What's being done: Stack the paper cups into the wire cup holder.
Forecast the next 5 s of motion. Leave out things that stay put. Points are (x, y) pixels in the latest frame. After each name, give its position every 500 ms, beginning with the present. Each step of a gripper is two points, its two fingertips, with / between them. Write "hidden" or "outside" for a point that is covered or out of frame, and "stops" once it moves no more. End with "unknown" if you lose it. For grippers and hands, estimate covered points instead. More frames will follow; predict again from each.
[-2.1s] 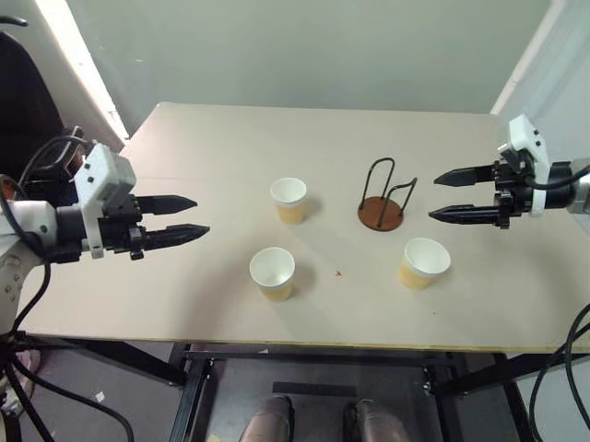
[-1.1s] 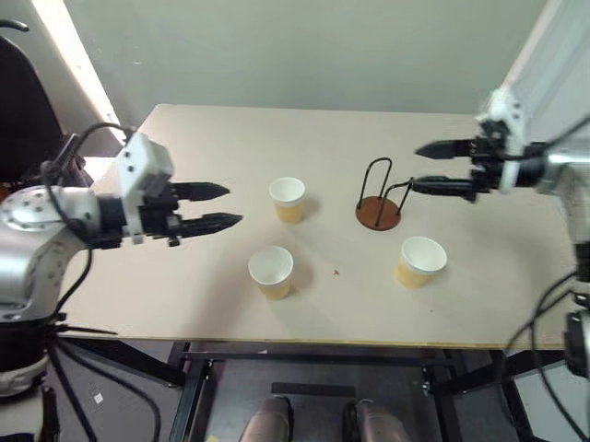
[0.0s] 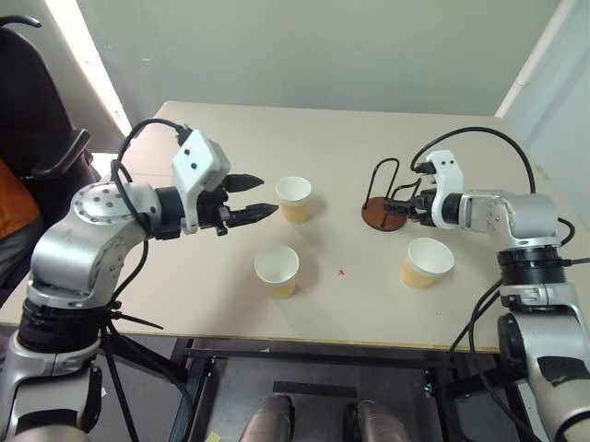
wire cup holder with wooden base: (388, 197) (378, 207) (364, 224) (342, 258) (335, 267) stops
yellow and white paper cup: (427, 263) (427, 263) (427, 263) (427, 263) (430, 265) (428, 265) (426, 264) (410, 243) (352, 192) (338, 224) (333, 248)
left gripper: (265, 181)/(278, 207) (267, 190)/(278, 217) (269, 202)/(277, 231) (270, 224)/(273, 256) (271, 229)/(273, 260) (275, 229)/(276, 261) (273, 232)/(274, 264) (269, 230)/(272, 262) (261, 229)/(266, 260) (255, 234)/(260, 265) (252, 233)/(256, 263)
right gripper: (388, 203)/(383, 208) (379, 203)/(376, 207) (369, 217)/(366, 220) (350, 254)/(348, 259) (372, 245)/(376, 281) (408, 240)/(415, 285) (414, 257)/(417, 290) (409, 248)/(404, 258) (361, 198)/(355, 214) (347, 224)/(349, 238) (339, 214)/(348, 238)

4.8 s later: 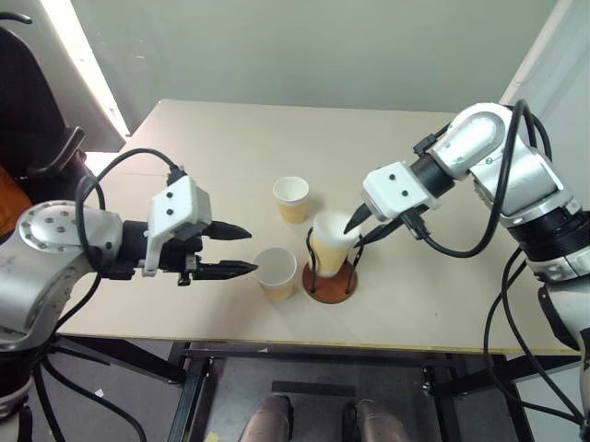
wire cup holder with wooden base: (334, 267) (334, 267) (334, 267) (334, 267) (337, 267) (343, 268) stops
yellow and white paper cup: (333, 243) (334, 256) (335, 259) (335, 259) (339, 259) (346, 261) stops
yellow and white paper cup: (276, 273) (276, 273) (276, 273) (269, 275) (255, 222) (312, 203) (341, 213) (339, 232) (345, 247) (348, 255) (348, 256)
yellow and white paper cup: (292, 200) (292, 200) (292, 200) (292, 200) (297, 199) (302, 200) (306, 200) stops
left gripper: (253, 236)/(258, 267) (250, 229)/(252, 257) (267, 236)/(265, 262) (273, 249)/(273, 266) (258, 196)/(261, 207) (321, 176)/(322, 187) (355, 188)/(355, 199) (356, 211)/(355, 222) (363, 220)/(354, 234) (354, 208)/(342, 226) (312, 190)/(309, 208)
right gripper: (344, 233)/(354, 246) (331, 185)/(340, 227) (336, 199)/(339, 244) (339, 207)/(339, 251) (375, 216)/(378, 260) (393, 215)/(395, 259) (400, 220)/(399, 264) (403, 223)/(400, 266) (405, 224)/(400, 267) (398, 222)/(394, 265) (383, 220)/(381, 263)

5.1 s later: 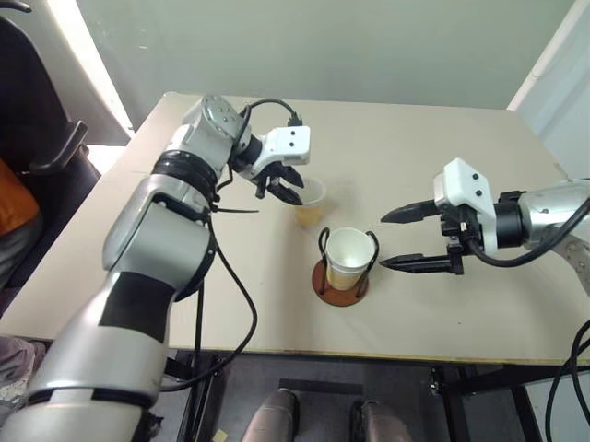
wire cup holder with wooden base: (344, 267) (343, 267) (341, 268) (339, 268) (339, 268) (339, 268) (339, 268) (339, 268) (328, 271) (327, 270) (323, 266)
yellow and white paper cup: (347, 263) (345, 263) (343, 263) (341, 263) (341, 263) (341, 263) (341, 263) (341, 263) (329, 264) (328, 263) (324, 260)
yellow and white paper cup: (348, 256) (347, 256) (344, 257) (342, 257) (342, 257) (342, 257) (342, 257) (342, 257) (330, 258) (329, 257) (324, 253)
yellow and white paper cup: (308, 203) (319, 203) (336, 204) (352, 204) (348, 215) (343, 220) (339, 229) (344, 250) (331, 251) (330, 250) (324, 247)
left gripper: (303, 187)/(302, 204) (313, 197)/(312, 214) (326, 202)/(327, 217) (340, 207)/(341, 220) (336, 217)/(336, 230) (331, 222)/(330, 235) (326, 230)/(324, 242) (346, 232)/(324, 252) (261, 203)/(249, 245) (169, 222)/(181, 259) (161, 235)/(177, 273)
right gripper: (380, 220)/(379, 262) (391, 216)/(389, 259) (404, 207)/(403, 252) (418, 198)/(416, 244) (416, 203)/(413, 250) (416, 204)/(412, 250) (417, 203)/(411, 249) (415, 206)/(408, 250) (409, 210)/(408, 247) (424, 198)/(426, 235) (417, 193)/(420, 230)

